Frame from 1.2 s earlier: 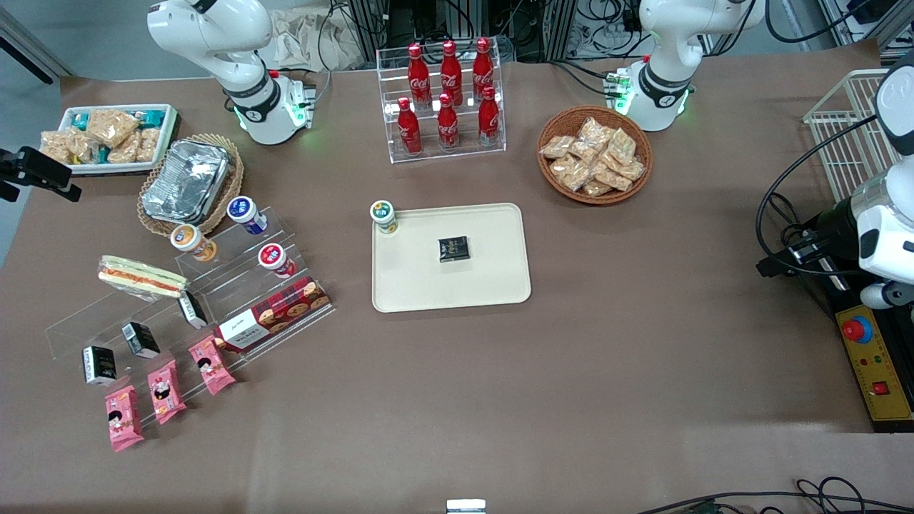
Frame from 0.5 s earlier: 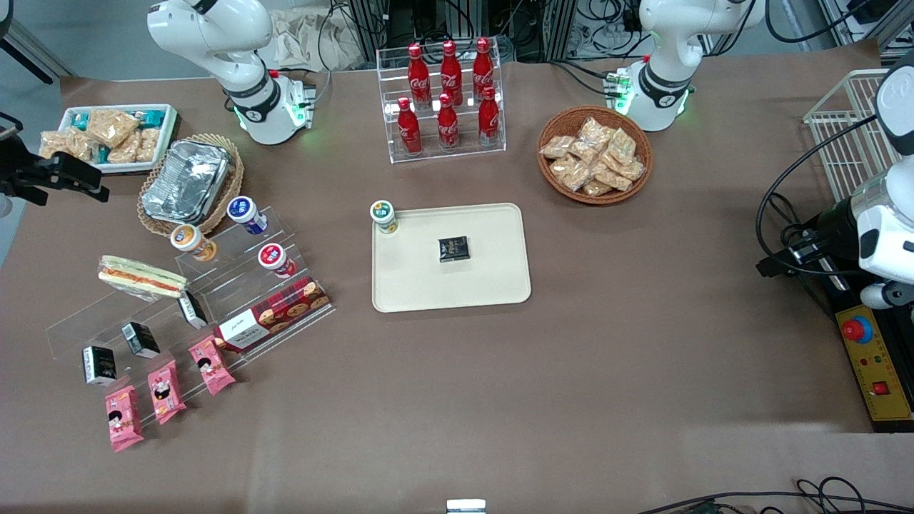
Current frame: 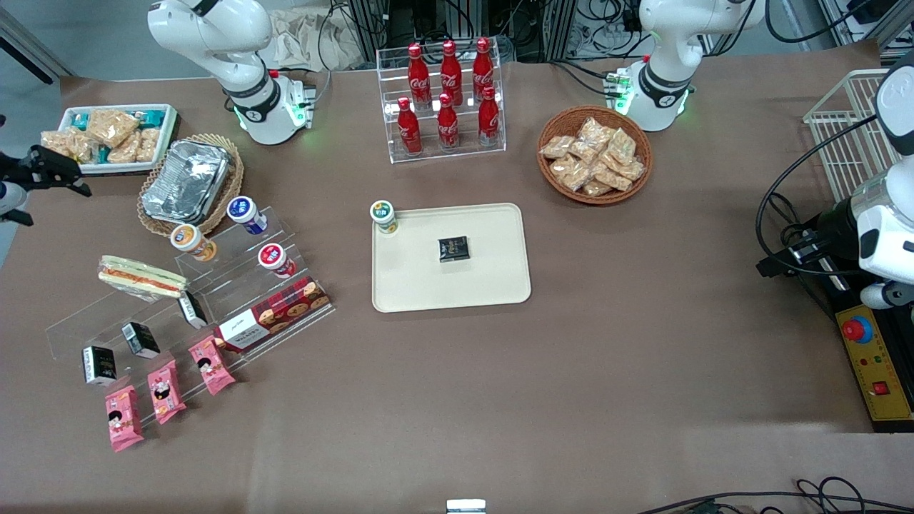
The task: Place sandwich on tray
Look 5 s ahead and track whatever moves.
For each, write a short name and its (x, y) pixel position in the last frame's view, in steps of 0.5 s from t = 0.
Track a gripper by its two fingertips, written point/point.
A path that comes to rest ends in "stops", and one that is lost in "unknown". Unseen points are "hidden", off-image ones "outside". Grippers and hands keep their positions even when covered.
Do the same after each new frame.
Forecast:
wrapped triangular sandwich: (141, 278) (141, 278) (141, 278) (138, 282) (135, 286) (165, 284) (248, 274) (331, 264) (403, 263) (438, 277) (441, 286)
gripper: (35, 217)/(89, 191) (55, 258)/(94, 222) (86, 281)/(117, 243) (118, 292)/(145, 256) (130, 291)/(144, 268) (101, 284)/(112, 268) (147, 260)/(151, 249) (291, 253)/(293, 243) (406, 264)/(407, 255) (437, 279)/(437, 271) (441, 294)/(441, 282)

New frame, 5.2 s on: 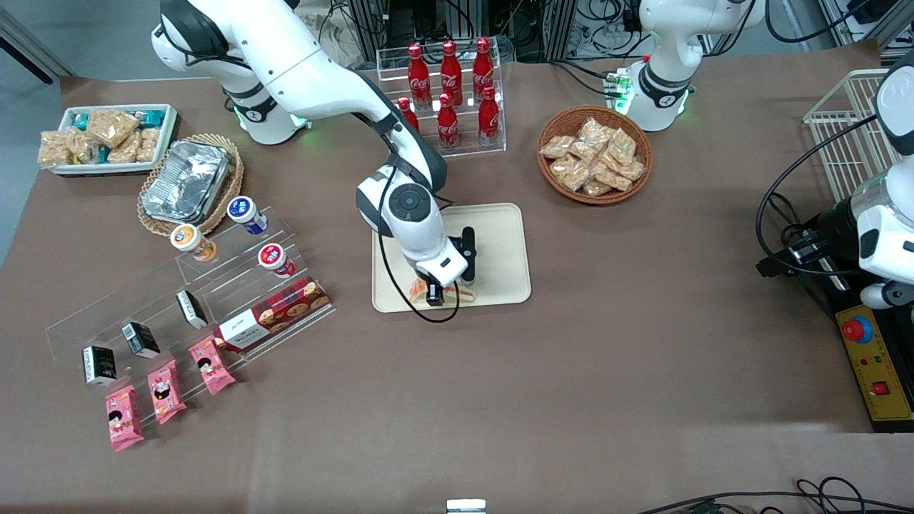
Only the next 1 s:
gripper: (440, 301)/(441, 279) (396, 286)/(413, 249) (262, 265)/(308, 240)

